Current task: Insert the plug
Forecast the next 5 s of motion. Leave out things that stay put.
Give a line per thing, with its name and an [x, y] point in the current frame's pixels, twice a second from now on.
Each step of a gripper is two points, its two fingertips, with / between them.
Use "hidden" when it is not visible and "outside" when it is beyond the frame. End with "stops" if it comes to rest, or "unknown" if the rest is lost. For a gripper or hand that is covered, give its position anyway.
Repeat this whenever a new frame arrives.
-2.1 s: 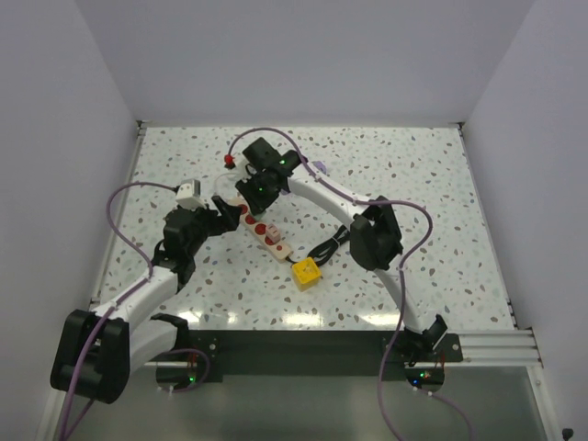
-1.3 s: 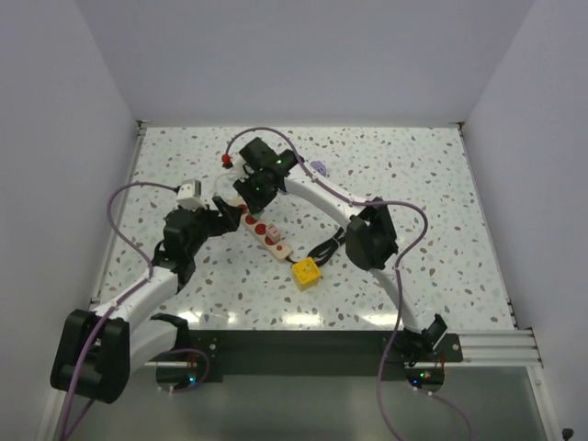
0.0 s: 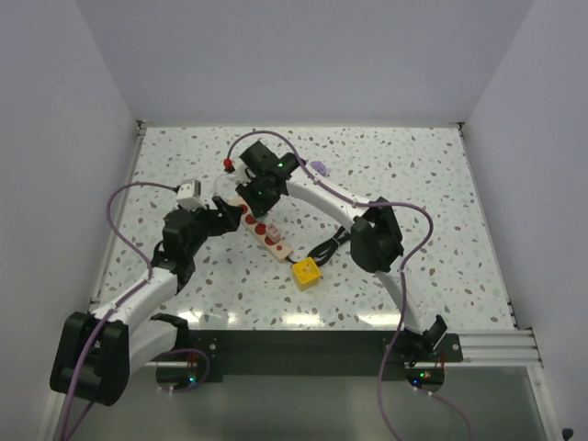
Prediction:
robot's left gripper: [219, 210]/[241, 208] [219, 210]/[241, 208] [220, 211]/[242, 209] [220, 211]/[242, 209] [220, 211]/[242, 209] [220, 211]/[243, 209] [221, 211]/[243, 209] [221, 211]/[243, 209] [221, 212]/[243, 210] [215, 213]/[238, 209] [207, 209]/[231, 204]

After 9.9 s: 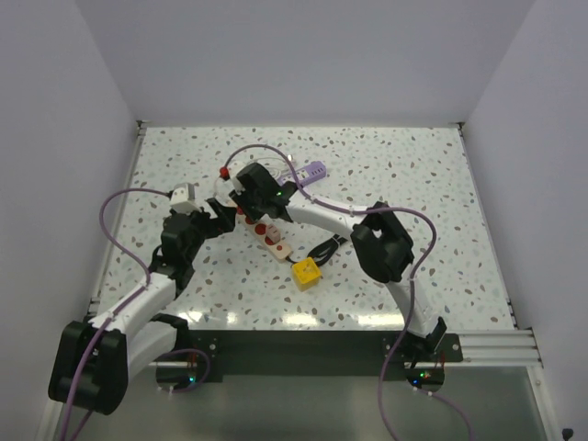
robot's left gripper: [209, 213]/[234, 208] [208, 211]/[233, 206] [206, 212]/[231, 207] [206, 213]/[231, 208] [206, 213]/[231, 208] [206, 212]/[231, 207] [208, 213]/[233, 209] [207, 213]/[232, 208] [208, 214]/[233, 210] [240, 216]/[266, 223] [302, 243]/[320, 269]
robot's right gripper: [248, 214]/[254, 208] [249, 214]/[255, 209] [250, 214]/[256, 209] [249, 215]/[256, 210] [249, 217]/[256, 213] [250, 218]/[257, 214] [248, 216]/[255, 210] [254, 231]/[264, 220] [254, 213]/[269, 199] [311, 199]/[334, 189] [337, 194]/[367, 186]

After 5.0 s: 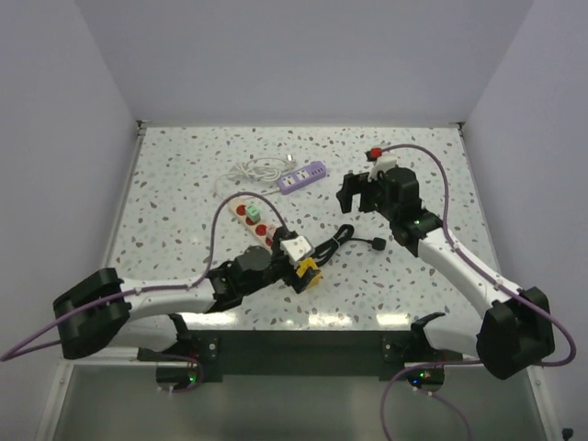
yellow cube plug adapter: [308, 273] [311, 275] [312, 277] [309, 274] [308, 261] [308, 236] [309, 211] [309, 188] [316, 193] [314, 198] [312, 202]
robot's left gripper: [302, 243]/[320, 269] [306, 244]/[324, 271] [306, 246]/[324, 273] [301, 244]/[320, 270] [300, 251]/[318, 275] [304, 254]/[316, 272] [308, 185]/[326, 198] [305, 165]/[321, 171] [316, 173]/[326, 176] [315, 178]/[323, 181] [316, 185]/[322, 187]
robot's right gripper: [337, 194]/[367, 186] [337, 197]/[366, 189] [337, 196]/[366, 188] [336, 197]/[364, 189] [336, 197]/[364, 189] [337, 196]/[366, 187] [346, 195]/[375, 183] [323, 209]/[348, 188] [307, 214]/[330, 186] [307, 216]/[329, 184] [303, 217]/[319, 189]

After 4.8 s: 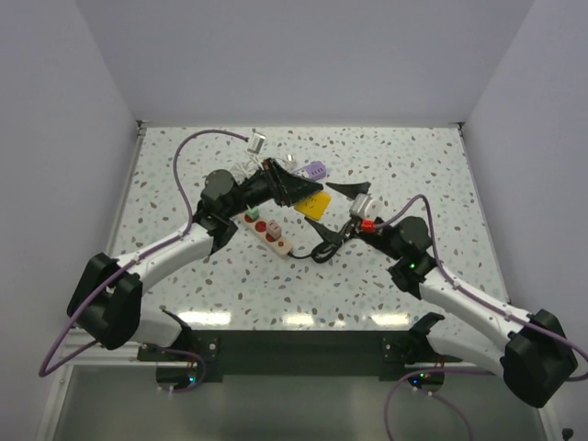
yellow cube plug adapter: [312, 202] [311, 202] [318, 190] [325, 177] [315, 183] [310, 193] [307, 198] [310, 204] [310, 210] [308, 209] [306, 206]
robot's left gripper: [316, 182]/[322, 185] [315, 184]/[321, 186] [300, 170]/[311, 182] [282, 163]/[294, 189] [286, 171]/[296, 200] [290, 176]/[300, 202] [301, 190]/[304, 217] [311, 202]/[312, 223] [309, 204]/[312, 225] [307, 202]/[311, 225] [307, 198]/[312, 222]
robot's right gripper: [305, 217]/[325, 183] [302, 215]/[316, 189] [302, 208]/[317, 184] [316, 191]/[332, 175] [309, 194]/[316, 183] [309, 203]/[310, 188] [309, 208]/[307, 192] [310, 217]/[308, 200] [309, 216]/[307, 194] [311, 200]/[318, 185] [311, 196]/[316, 192]

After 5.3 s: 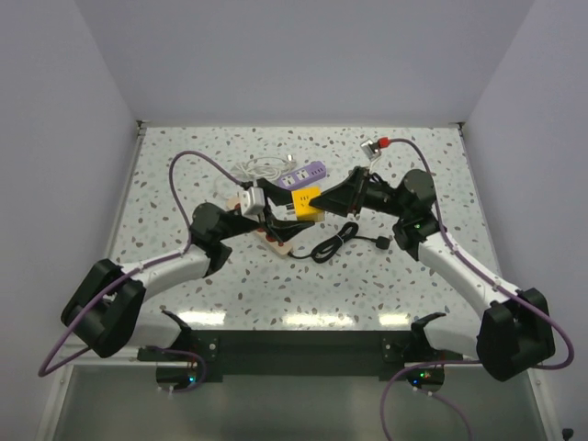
yellow cube plug adapter: [308, 205] [311, 205] [305, 205] [302, 192] [302, 177] [301, 168] stops
robot's left gripper: [309, 197]/[314, 221] [311, 196]/[317, 220] [310, 195]/[318, 220] [300, 185]/[315, 213] [275, 181]/[297, 205] [249, 179]/[276, 193] [245, 184]/[273, 197] stops
robot's right gripper: [310, 201]/[313, 198] [309, 203]/[311, 200] [306, 199]/[310, 198] [297, 187]/[304, 184] [294, 157]/[307, 152] [291, 153]/[307, 148] [293, 164]/[308, 157] [293, 159]/[308, 151] stops

